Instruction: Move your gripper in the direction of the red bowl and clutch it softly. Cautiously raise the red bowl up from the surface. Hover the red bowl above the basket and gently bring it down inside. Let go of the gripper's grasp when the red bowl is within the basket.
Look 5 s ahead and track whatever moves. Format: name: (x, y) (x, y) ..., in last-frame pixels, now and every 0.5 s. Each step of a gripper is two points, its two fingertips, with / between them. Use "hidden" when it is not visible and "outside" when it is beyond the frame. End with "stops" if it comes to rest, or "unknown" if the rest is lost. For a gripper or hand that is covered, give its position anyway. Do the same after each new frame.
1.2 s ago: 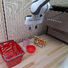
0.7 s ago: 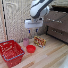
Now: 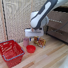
red bowl: (31, 49) (31, 49) (31, 49) (31, 49) (31, 47) (30, 43) (28, 40) (24, 38) (20, 36) (15, 36) (11, 41)
gripper: (38, 40)/(31, 40) (39, 45)/(32, 45) (39, 50)/(33, 50) (39, 51)/(34, 51) (36, 49)/(36, 49) (35, 44)/(35, 44) (35, 38)/(35, 38) (33, 35)/(33, 35) (27, 33)/(27, 33) (21, 35)/(21, 35) (16, 40)/(16, 40)

